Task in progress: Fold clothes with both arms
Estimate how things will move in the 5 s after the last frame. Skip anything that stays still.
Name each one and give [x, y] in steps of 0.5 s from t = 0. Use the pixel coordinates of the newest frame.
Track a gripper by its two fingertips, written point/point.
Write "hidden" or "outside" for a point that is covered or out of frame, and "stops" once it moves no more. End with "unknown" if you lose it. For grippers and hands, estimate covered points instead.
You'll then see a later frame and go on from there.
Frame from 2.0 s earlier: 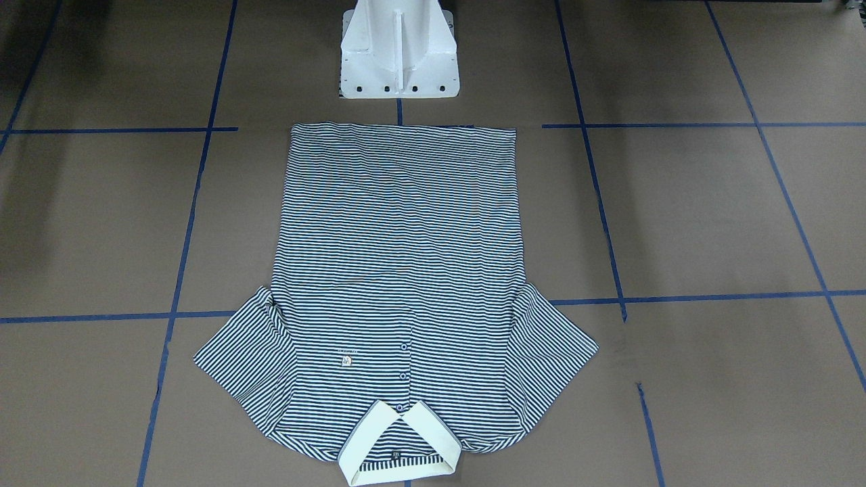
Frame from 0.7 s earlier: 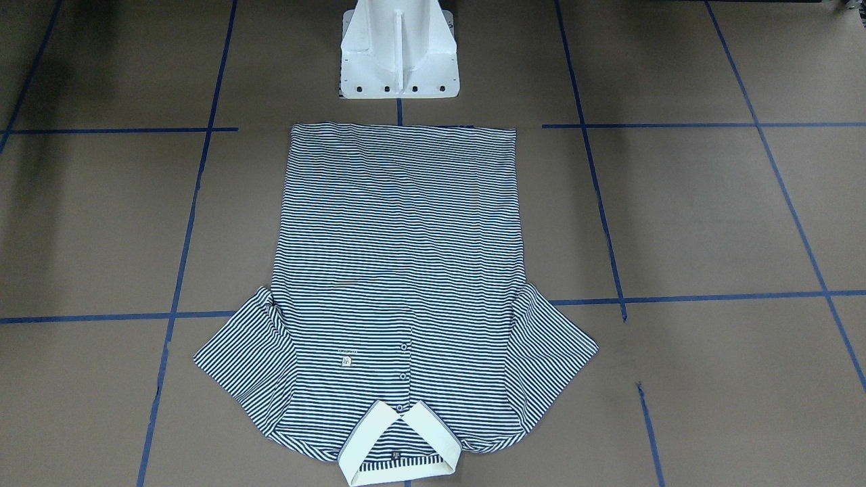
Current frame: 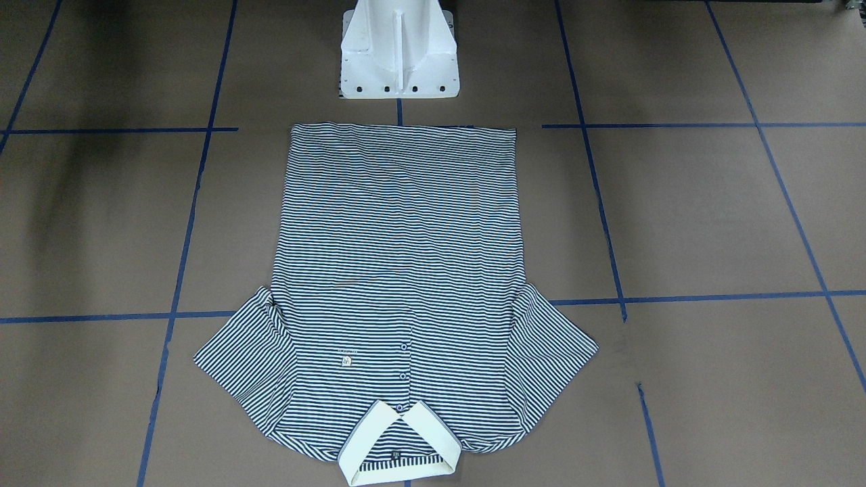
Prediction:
robot's right gripper: outside [82, 326]/[25, 333] [206, 361]/[176, 361] [216, 359]/[190, 359] [208, 364]/[185, 364] [210, 363]/[187, 362] [203, 360]/[201, 360] [213, 353]/[213, 353] [286, 337]/[285, 337] [338, 342]/[338, 341] [359, 335]/[344, 332]

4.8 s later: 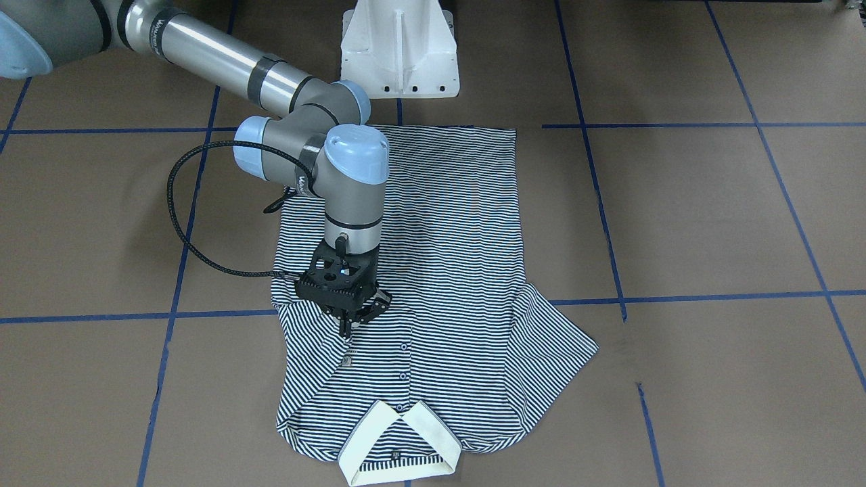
robot's left gripper: outside outside [859, 265]/[796, 240] [714, 313]/[671, 304] [649, 357]/[611, 354] [613, 352]/[578, 348] [603, 348]/[573, 345] [602, 349]/[576, 347] [601, 350]/[578, 348] [592, 351]/[583, 350] [567, 354]/[566, 354]
robot's right gripper: [348, 335]/[346, 335] [359, 345]/[321, 340] [245, 357]/[177, 363] [77, 336]/[2, 353] [44, 327]/outside stops

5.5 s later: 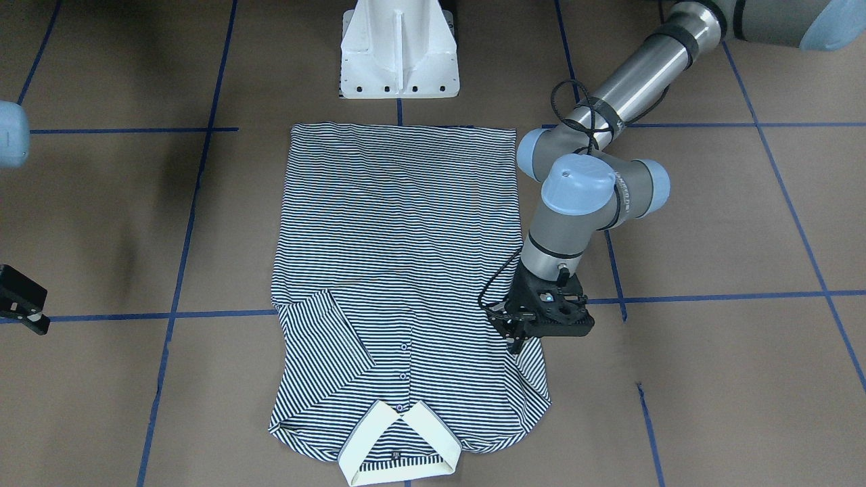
robot's left gripper: [513, 351]/[512, 350] [470, 343]/[469, 343] [461, 337]/[442, 335] [493, 299]/[443, 291] [520, 223]/[472, 210] [520, 156]/[480, 148] [512, 138]/[493, 136] [513, 135]/[494, 134] stops
robot's right gripper: [44, 329]/outside [45, 329]/outside [50, 327]/outside [129, 282]/[62, 296] [242, 176]/[190, 183] [288, 130]/[245, 132] stops

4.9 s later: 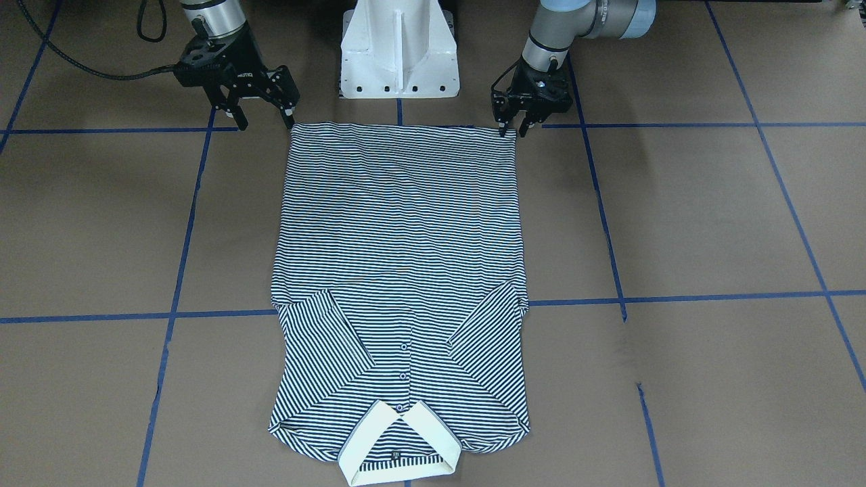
striped polo shirt: [399, 298] [399, 298] [399, 298] [399, 298] [399, 298] [399, 298] [399, 298] [399, 298] [399, 298] [399, 287] [397, 250]
robot's left gripper: [519, 136]/[501, 136] [507, 134]/[504, 134] [500, 132]/[500, 132] [491, 129]/[491, 129] [489, 129]/[488, 128] [489, 129]/[488, 129] [489, 129]/[488, 129] [488, 128]/[488, 128] [488, 128]/[488, 128] [487, 126]/[487, 126] [489, 81]/[488, 81]
robot's right gripper: [291, 128]/[248, 130] [291, 128]/[248, 130] [292, 130]/[259, 128] [304, 138]/[278, 135] [310, 138]/[286, 135] [308, 136]/[285, 133] [305, 135]/[288, 133] [305, 135]/[288, 133] [302, 135]/[293, 134] [296, 133]/[296, 133] [272, 108]/[272, 108]

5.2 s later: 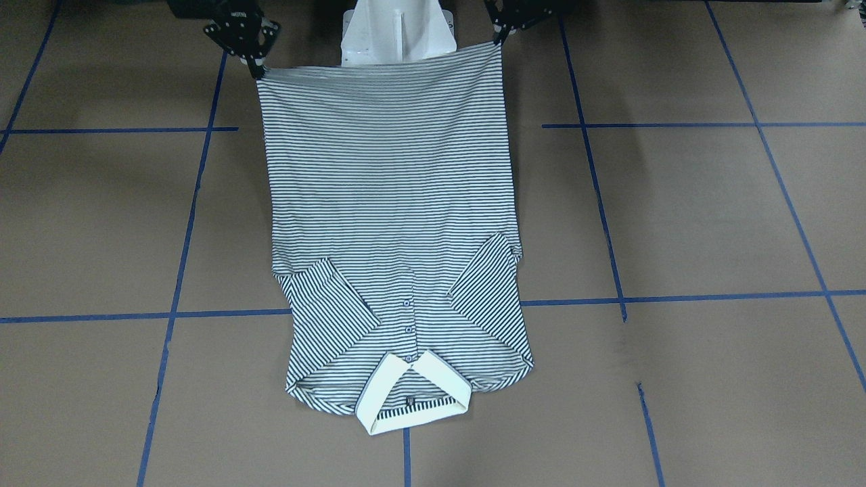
striped polo shirt: [396, 235] [396, 216] [397, 210] [400, 233] [403, 256] [405, 273] stops
robot's left gripper: [497, 43]/[496, 43] [504, 17]/[503, 17] [532, 124]/[531, 124] [547, 233]/[546, 233] [550, 296]/[550, 296] [552, 310]/[551, 310] [552, 303]/[538, 303] [558, 256]/[508, 247] [533, 200]/[496, 196] [515, 191]/[495, 190] [515, 193]/[496, 192]
robot's right gripper: [260, 76]/[259, 76] [247, 35]/[247, 35] [247, 138]/[247, 138] [265, 245]/[265, 245] [279, 319]/[278, 319] [270, 336]/[269, 335] [273, 340]/[260, 338] [274, 338]/[218, 339] [264, 332]/[208, 336] stops

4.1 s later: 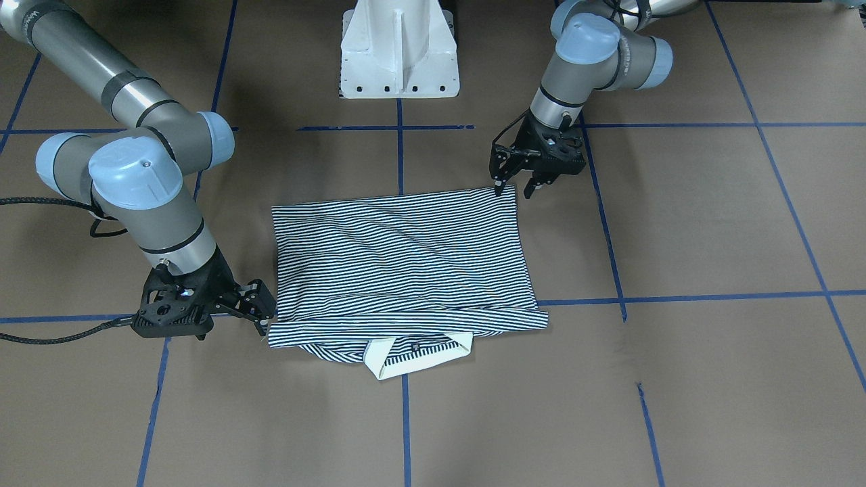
striped polo shirt: [405, 273] [405, 273] [405, 273] [405, 273] [436, 297] [470, 324] [495, 343] [505, 350] stops
robot's left gripper: [529, 197]/[495, 194] [515, 191]/[495, 190] [515, 193]/[496, 192] [506, 194]/[505, 194] [549, 235]/[548, 235] [608, 347]/[606, 347] [648, 415]/[642, 415] [692, 417]/[643, 409] [704, 413]/[643, 402] stops
robot's right gripper: [264, 332]/[208, 336] [260, 334]/[204, 337] [259, 334]/[203, 337] [258, 334]/[202, 338] [257, 334]/[201, 338] [257, 335]/[200, 338] [261, 334]/[205, 336] [319, 347]/[269, 339] [388, 356]/[355, 344] [402, 353]/[371, 340] [399, 354]/[371, 342]

